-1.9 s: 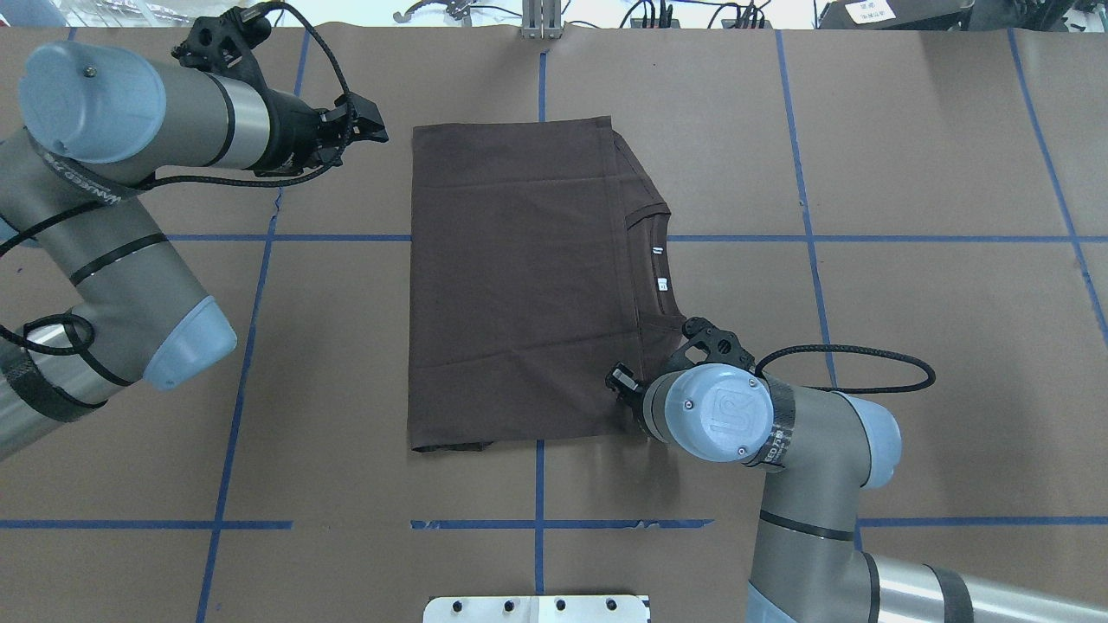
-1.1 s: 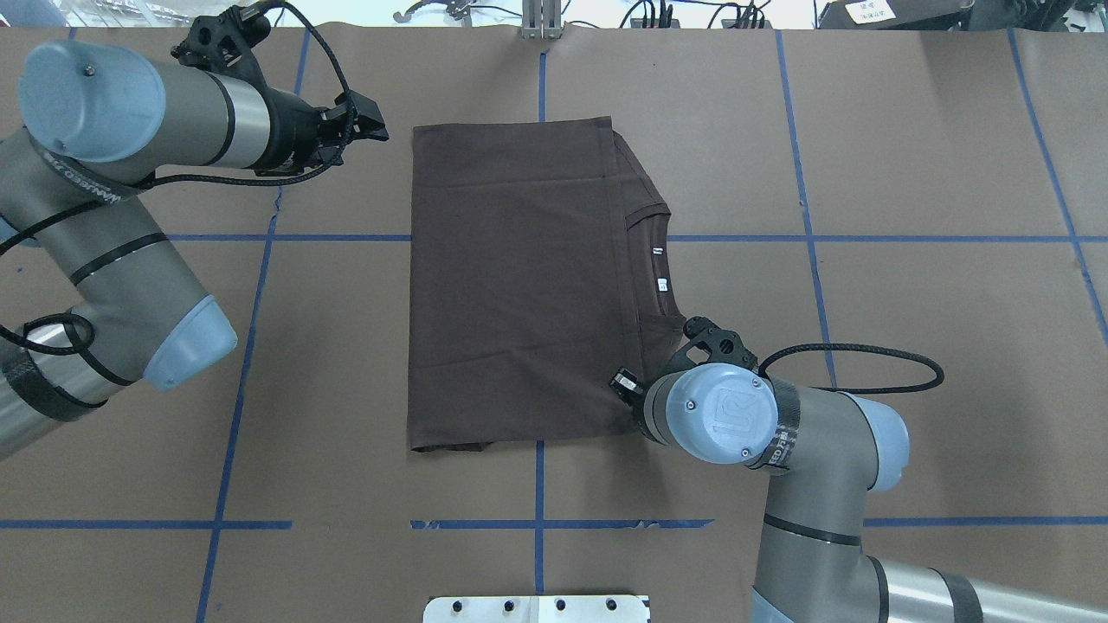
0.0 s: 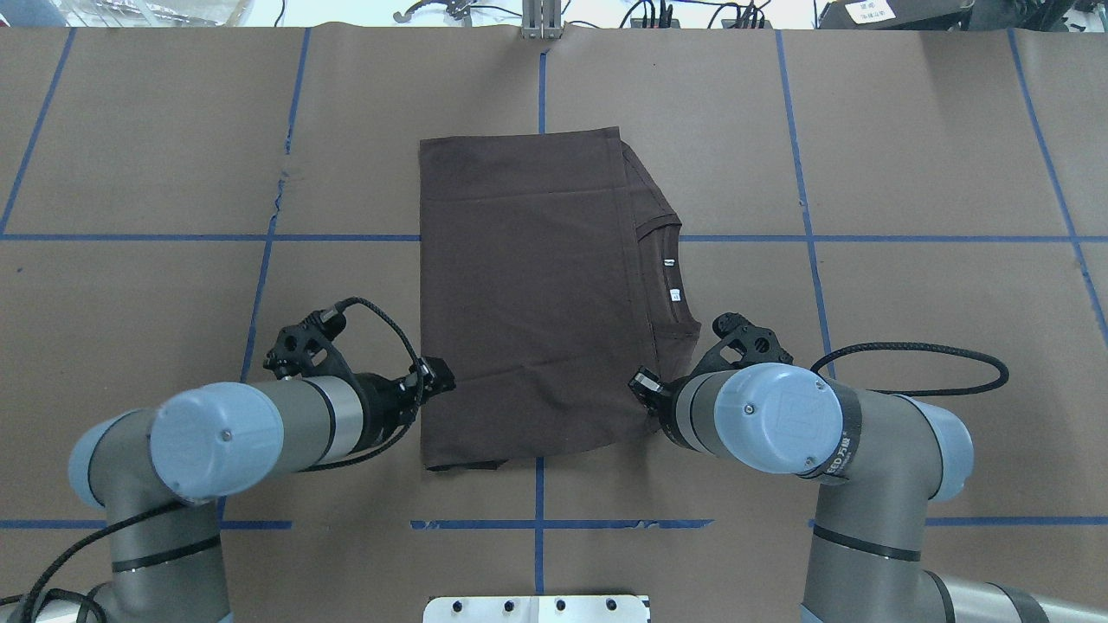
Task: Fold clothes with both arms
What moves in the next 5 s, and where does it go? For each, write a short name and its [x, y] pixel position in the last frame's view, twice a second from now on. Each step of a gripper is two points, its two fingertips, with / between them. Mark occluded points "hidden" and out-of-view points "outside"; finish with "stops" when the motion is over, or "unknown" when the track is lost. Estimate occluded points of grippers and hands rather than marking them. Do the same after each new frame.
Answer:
dark brown T-shirt: [549, 298] [549, 298] [549, 298] [549, 298] [549, 298] [550, 300] [552, 305] [564, 352] [575, 363] [582, 330] [583, 314]
robot's left gripper: [413, 412]/[451, 382] [419, 478]/[457, 450] [421, 483]/[453, 460] [422, 477]/[450, 456] [423, 470]/[448, 452] [428, 466]/[444, 454] [436, 459]/[436, 458] [423, 468]/[424, 468] [420, 455]/[421, 454] [450, 360]/[450, 359] [453, 281]/[454, 281]
robot's right gripper: [657, 410]/[660, 412] [658, 411]/[661, 413] [658, 411]/[661, 413] [661, 411]/[664, 413] [661, 411]/[664, 413] [662, 411]/[664, 413] [660, 411]/[663, 413] [674, 466]/[677, 468] [693, 459]/[696, 461] [691, 371]/[693, 374] [681, 303]/[684, 306]

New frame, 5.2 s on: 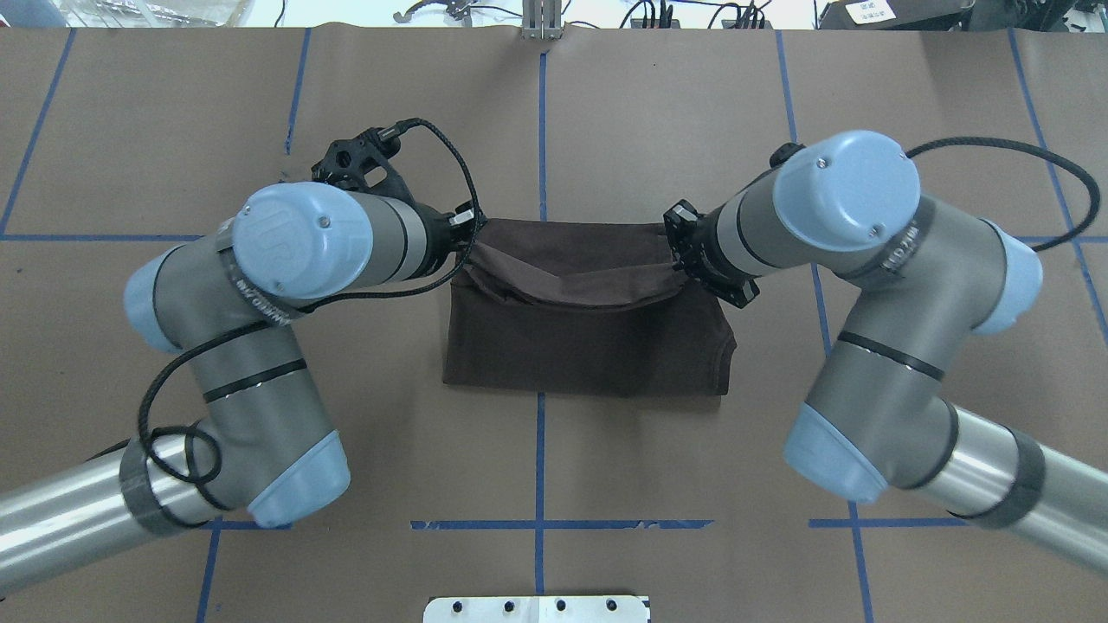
robot's left gripper: [458, 243]/[460, 242] [408, 156]/[448, 141] [398, 173]/[458, 150] [483, 321]/[501, 320] [503, 326]/[504, 326] [523, 236]/[523, 236] [502, 134]/[503, 134] [461, 144]/[461, 144] [356, 146]/[356, 146] [288, 155]/[289, 155] [286, 155]/[287, 155]
robot's right gripper: [680, 270]/[683, 273] [657, 150]/[689, 179] [679, 116]/[726, 157] [698, 136]/[716, 152] [715, 146]/[715, 146] [725, 153]/[725, 153] [727, 154]/[727, 154] [689, 178]/[689, 178] [628, 248]/[628, 248] [589, 279]/[589, 279] [616, 246]/[616, 246]

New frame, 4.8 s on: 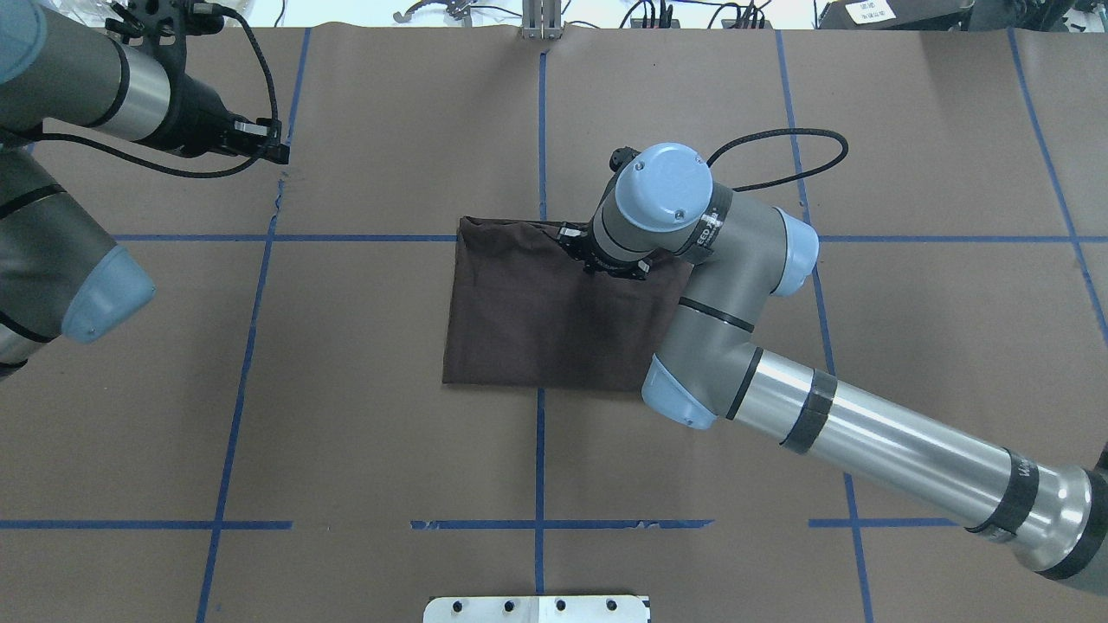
robot's left gripper: [286, 156]/[286, 156] [288, 154]/[288, 154] [281, 157]/[281, 157] [175, 139]/[176, 139] outside outside outside outside outside outside outside
robot's right gripper: [593, 267]/[593, 267] [659, 216]/[659, 216] [736, 151]/[736, 151] [891, 96]/[891, 96] [1072, 103]/[1102, 109] outside outside outside outside stops

